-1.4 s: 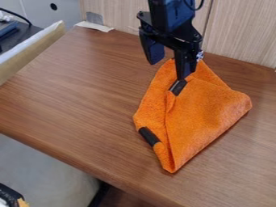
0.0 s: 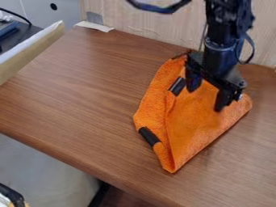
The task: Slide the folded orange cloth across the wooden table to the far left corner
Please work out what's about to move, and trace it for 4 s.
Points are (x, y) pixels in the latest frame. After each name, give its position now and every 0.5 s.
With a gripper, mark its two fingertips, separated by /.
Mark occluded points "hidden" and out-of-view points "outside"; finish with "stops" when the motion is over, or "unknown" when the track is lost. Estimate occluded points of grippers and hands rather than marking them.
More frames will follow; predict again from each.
folded orange cloth: (189, 111) (189, 110) (182, 108) (140, 91) (102, 80) (86, 75) stops
black robot gripper: (193, 90)/(219, 111) (195, 104)/(220, 123) (188, 105)/(213, 124) (147, 86)/(170, 100) (108, 75)/(131, 84) (92, 64)/(116, 72) (92, 55)/(117, 62) (93, 45)/(118, 53) (93, 40)/(119, 47)

